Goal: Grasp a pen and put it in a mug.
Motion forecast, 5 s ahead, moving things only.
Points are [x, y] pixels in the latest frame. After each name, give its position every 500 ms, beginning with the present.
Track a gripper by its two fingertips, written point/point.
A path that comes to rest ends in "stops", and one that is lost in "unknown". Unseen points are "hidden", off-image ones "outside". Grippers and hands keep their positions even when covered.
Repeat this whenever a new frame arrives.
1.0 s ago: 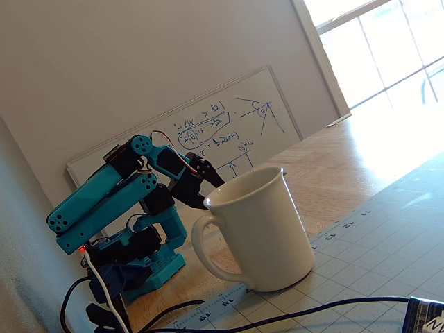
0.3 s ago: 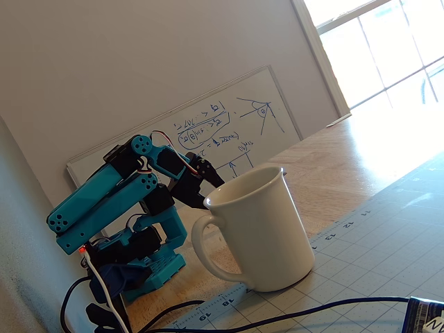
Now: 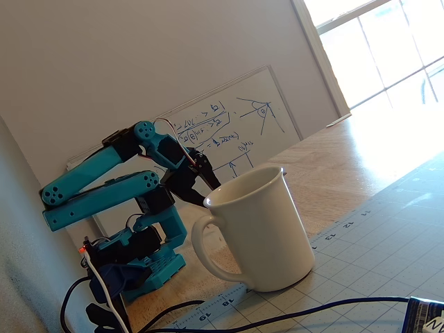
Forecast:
dark pen with silver tip: [257, 194] [257, 194] [257, 194] [257, 194] [257, 194] [257, 194] [257, 193] [258, 193] [250, 185] [259, 134] [264, 71]
gripper: [226, 210]/[226, 209] [219, 191]/[219, 191] [230, 179]/[230, 179] [248, 172]/[245, 170] [266, 179]/[259, 174] [269, 188]/[262, 183] [273, 188]/[265, 184] [272, 188]/[270, 187] [263, 183]/[261, 182] [268, 120]/[265, 119] [264, 41]/[264, 43]

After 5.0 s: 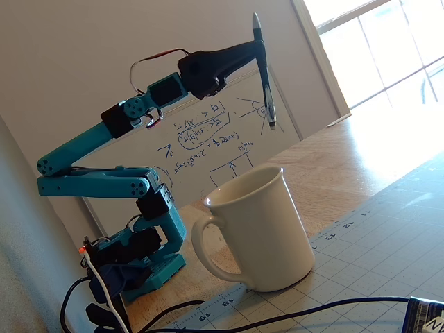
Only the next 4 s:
dark pen with silver tip: [264, 71] [212, 65] [226, 144] [247, 180] [259, 224] stops
gripper: [264, 41]/[264, 43] [202, 29]/[208, 30] [223, 116]/[229, 115] [227, 123]/[239, 122] [255, 87]/[255, 87] [270, 83]/[269, 83] [251, 145]/[251, 145] [236, 186]/[236, 185] [237, 209]/[237, 209]

